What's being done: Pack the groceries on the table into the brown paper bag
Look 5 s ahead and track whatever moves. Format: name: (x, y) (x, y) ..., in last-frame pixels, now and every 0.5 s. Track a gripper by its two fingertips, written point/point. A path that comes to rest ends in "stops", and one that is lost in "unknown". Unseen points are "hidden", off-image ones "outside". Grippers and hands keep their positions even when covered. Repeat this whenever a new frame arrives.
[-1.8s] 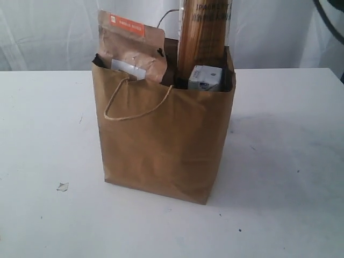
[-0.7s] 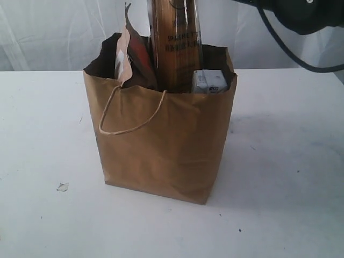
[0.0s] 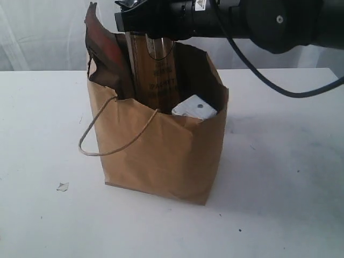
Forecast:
spaghetti packet: (158, 85) (162, 94) (170, 111) (173, 118) (173, 118) (177, 116) (182, 116) (184, 116) (185, 116) stops
brown pouch with orange label: (112, 62) (117, 57) (118, 54) (117, 52) (116, 52) (119, 51) (124, 53) (125, 53) stops
robot's right gripper: (136, 11)/(156, 8) (143, 24)/(163, 18) (157, 51)/(175, 44) (159, 64)/(177, 57) (160, 57)/(183, 50) (149, 41)/(182, 30) (156, 4)/outside outside outside (285, 38)/(312, 41) (216, 35)/(240, 42)

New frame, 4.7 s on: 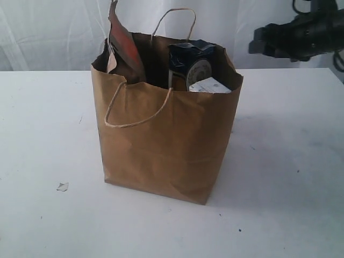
robot's right gripper: (247, 46)/(271, 49) (210, 38)/(234, 46) (199, 57)/(220, 69) (192, 75)/(213, 82) (195, 84)/(218, 86) (198, 84)/(222, 87) (194, 82)/(217, 88) (203, 85)/(227, 91) (228, 92)/(253, 96) (237, 90)/(262, 91) (221, 100)/(234, 82)

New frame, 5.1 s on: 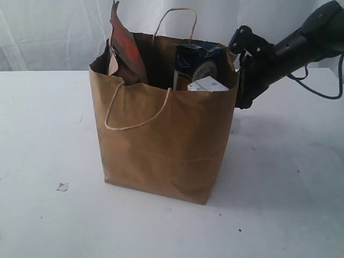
clear jar with pull-tab lid: hidden hidden hidden hidden hidden (242, 138) (257, 174) (263, 192) (266, 195) (301, 212) (305, 209)
robot's right gripper: (221, 103)/(232, 83) (220, 108)/(229, 86) (208, 119)/(214, 97) (205, 121)/(213, 101) (209, 124)/(225, 111) (239, 148)/(259, 138) (255, 187)/(281, 178) (264, 203)/(293, 194) (265, 199)/(295, 190) (280, 188)/(312, 176) (291, 175)/(323, 163)

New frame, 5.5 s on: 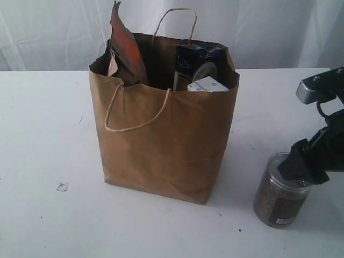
clear jar with pull-tab lid: (283, 190) (285, 190) (287, 190) (286, 190) (284, 189) (281, 189) (280, 189) (279, 189) (279, 189) (280, 173) (280, 153)
robot's right gripper: (283, 171)/(317, 157) (274, 167)/(312, 154) (262, 168)/(299, 153) (267, 172)/(303, 154) (269, 173)/(308, 152) (260, 182)/(300, 161) (257, 187)/(296, 167) (259, 185)/(295, 168) (258, 193)/(293, 176) (257, 185)/(288, 172) (260, 167)/(294, 154)

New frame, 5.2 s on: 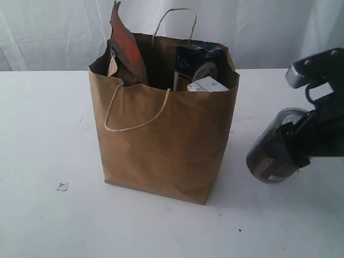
clear jar with pull-tab lid: (281, 146) (304, 49) (262, 10) (227, 38) (192, 66) (164, 90) (162, 96) (160, 99) stops
brown pouch with orange label: (128, 54) (128, 54) (128, 54) (124, 56) (120, 57) (118, 58) (122, 58) stops
robot's right gripper: (267, 147)/(304, 132) (291, 49)/(339, 30) outside (159, 38)/(195, 3) (152, 67)/(182, 34) (150, 101)/(177, 72) (153, 89)/(181, 58) (151, 93)/(184, 61) (161, 53)/(202, 18) outside outside

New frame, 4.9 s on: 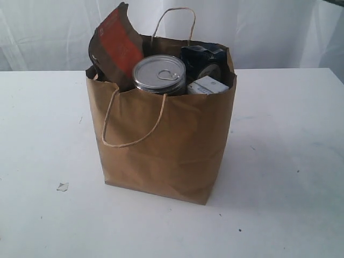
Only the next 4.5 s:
robot's right gripper: outside outside (326, 103)/(326, 103) (343, 155)/(343, 155) outside outside outside stops

